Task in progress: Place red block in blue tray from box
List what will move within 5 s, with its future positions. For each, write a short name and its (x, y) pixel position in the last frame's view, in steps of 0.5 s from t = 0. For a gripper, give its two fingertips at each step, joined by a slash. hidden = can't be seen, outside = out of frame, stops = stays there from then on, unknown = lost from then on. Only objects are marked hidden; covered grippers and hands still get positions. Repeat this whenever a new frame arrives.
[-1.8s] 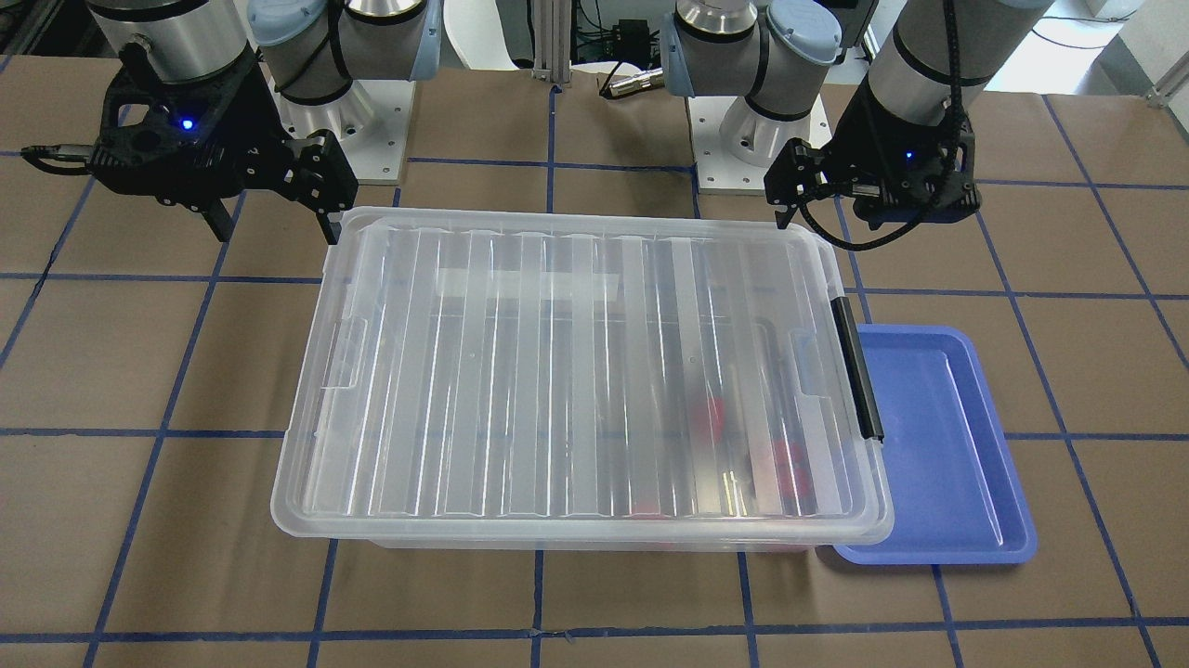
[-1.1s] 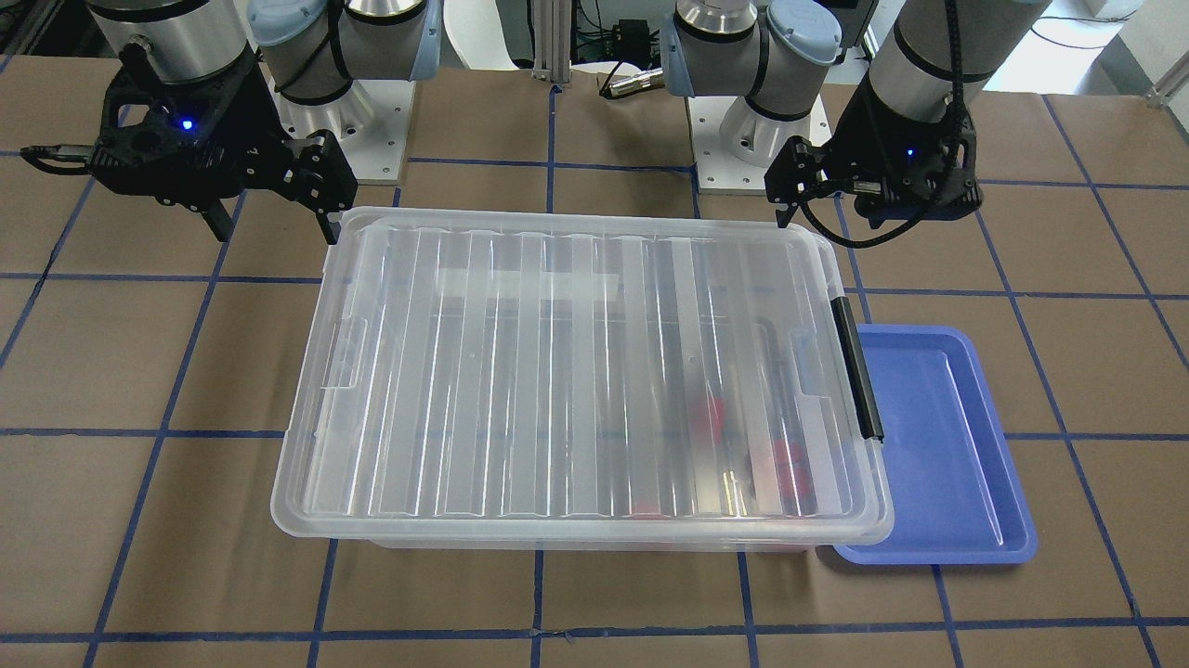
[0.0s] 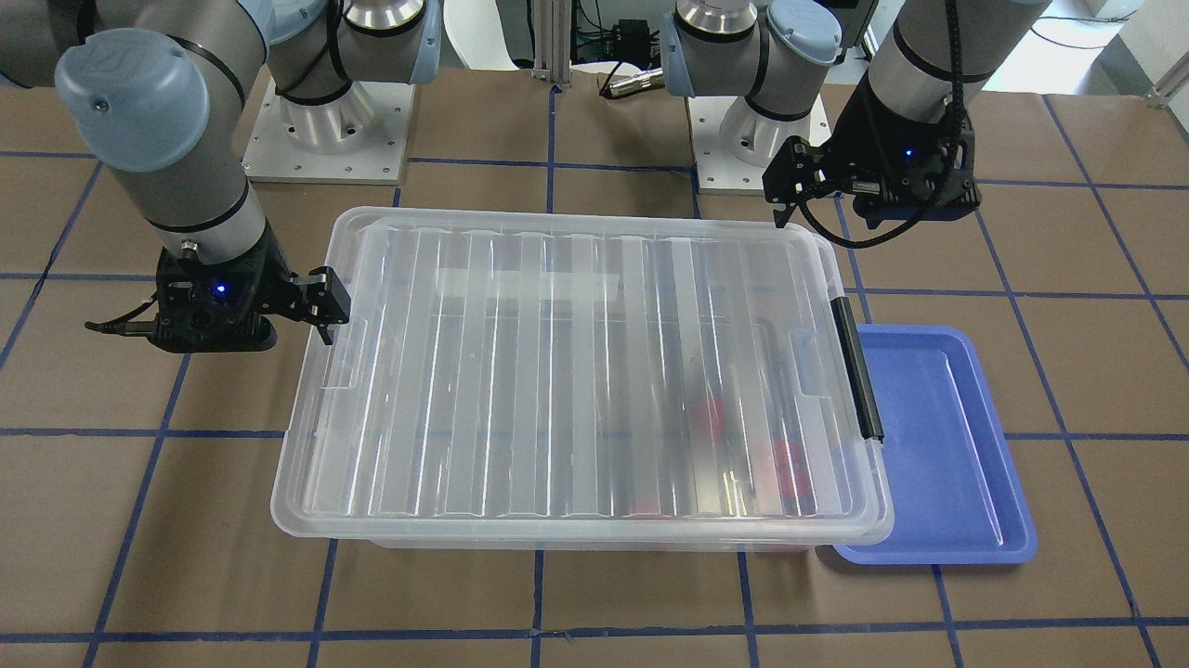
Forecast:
clear plastic box lid: (582, 377) (582, 377) (559, 377) (534, 377) (506, 376) (476, 375) (446, 373) (416, 370) (389, 367) (376, 366) (362, 364)
robot's left gripper: (860, 226)/(777, 225) (860, 226)/(777, 225) (862, 225)/(779, 224) (864, 225)/(781, 223) (864, 225)/(781, 223) (867, 228)/(784, 227) (870, 227)/(787, 227) (869, 231)/(786, 230) (869, 249)/(787, 248) (847, 297)/(782, 297) (809, 348)/(749, 346)
robot's right gripper: (327, 337)/(240, 340) (332, 344)/(248, 346) (330, 350)/(246, 353) (299, 355)/(215, 360) (247, 357)/(160, 362) (222, 351)/(132, 359) (195, 345)/(102, 351) (169, 340)/(74, 346) (149, 336)/(52, 343) (129, 329)/(31, 334) (119, 326)/(20, 329)

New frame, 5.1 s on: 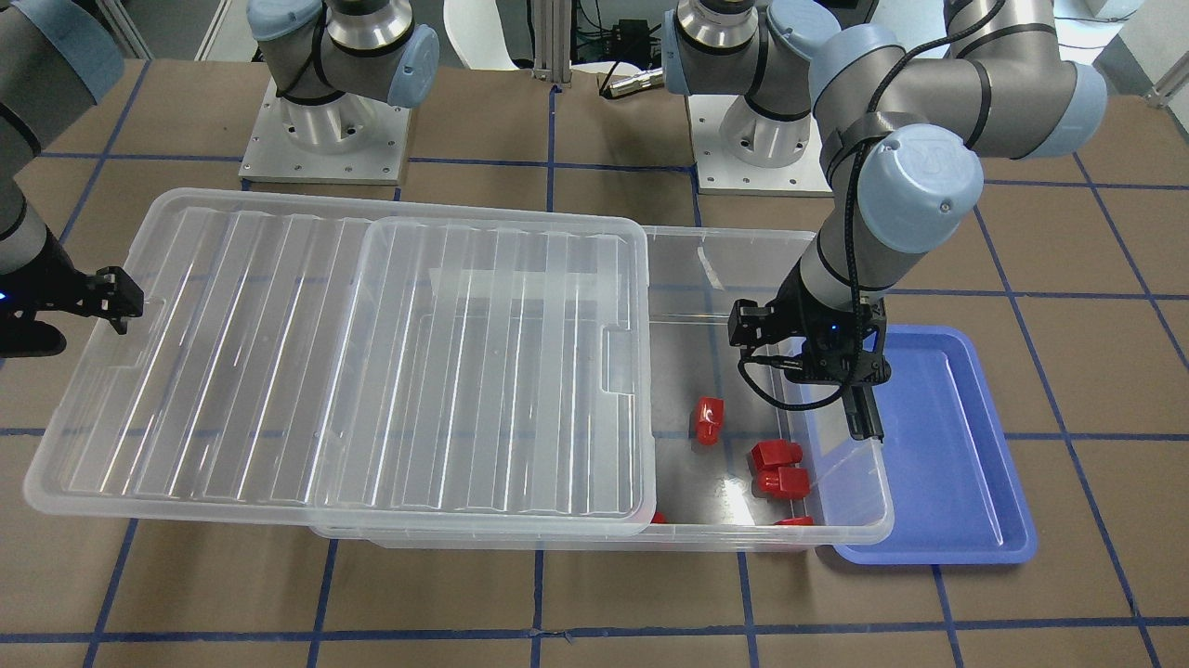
red block: (708, 419) (708, 419) (708, 419) (708, 419) (708, 419) (708, 419) (728, 413) (756, 404) (784, 396) (843, 401) (903, 407)
robot's left gripper: (801, 353)/(744, 351) (773, 376)/(720, 373) (750, 391)/(700, 387) (741, 398)/(694, 394) (729, 405)/(683, 401) (724, 406)/(680, 402) (714, 408)/(692, 406) (730, 416)/(706, 414) (776, 389)/(749, 388) (886, 348)/(857, 349) (985, 355)/(959, 354)
robot's right gripper: (118, 325)/(19, 329) (115, 323)/(16, 325) (110, 302)/(5, 304) (101, 218)/outside (127, 189)/(15, 180) (240, 197)/(139, 189) (269, 198)/(171, 192) (298, 198)/(200, 195) stops

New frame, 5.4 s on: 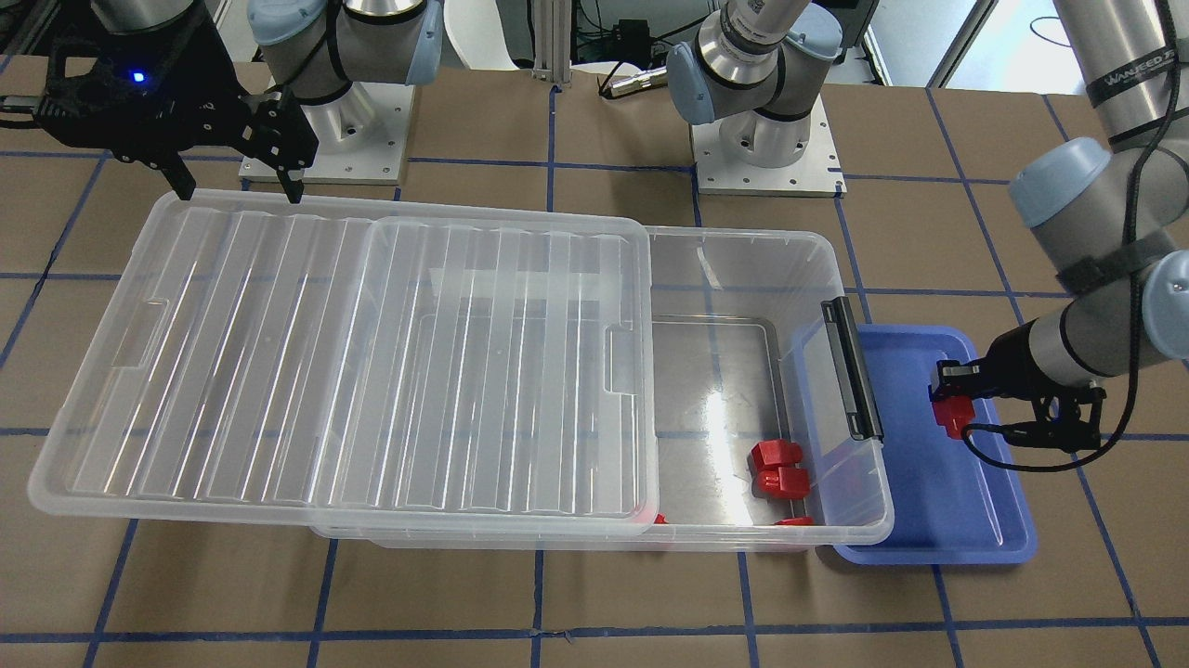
clear plastic box lid: (359, 364) (359, 364) (359, 364) (359, 364) (359, 364) (359, 364) (359, 364) (378, 365) (434, 368) (492, 372) (538, 375)
red block: (953, 412) (930, 425) (920, 434) (914, 438) stops
robot's left gripper: (960, 393)/(936, 392) (928, 407)/(906, 406) (919, 418)/(898, 418) (913, 420)/(891, 420) (935, 418)/(884, 418) (991, 406)/(921, 404) (960, 346)/(876, 344) (910, 281)/(821, 281) (886, 249)/(799, 246) (873, 240)/(789, 236) (874, 240)/(790, 237)
robot's right gripper: (294, 198)/(195, 194) (294, 198)/(194, 194) (271, 198)/(169, 194) (152, 189)/(40, 188) (16, 183)/outside (14, 270)/outside (66, 305)/outside (110, 318)/(27, 315) (157, 326)/(73, 327) (236, 340)/(151, 343) (272, 344)/(187, 348)

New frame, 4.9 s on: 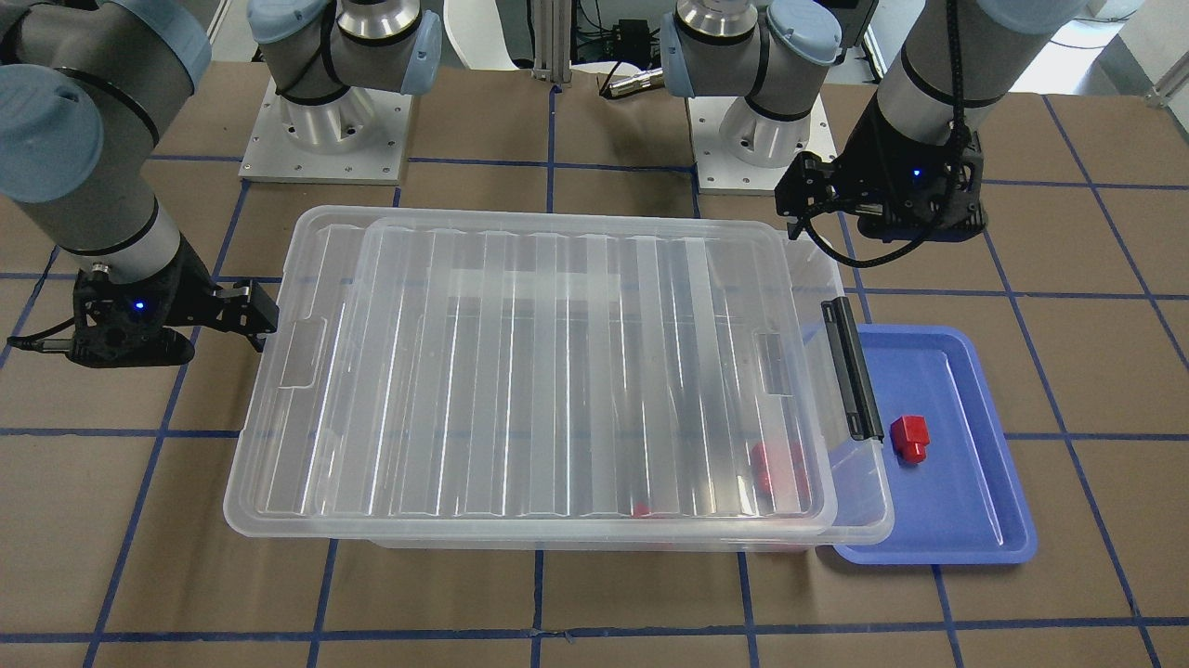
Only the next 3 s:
clear plastic box lid: (533, 375) (551, 376) (569, 376) stops
robot's right gripper: (265, 344)/(179, 348) (295, 345)/(209, 353) (258, 336)/(162, 343) (231, 227)/(123, 229) (294, 209)/(192, 208) (306, 215)/(204, 215) (304, 217)/(202, 217)

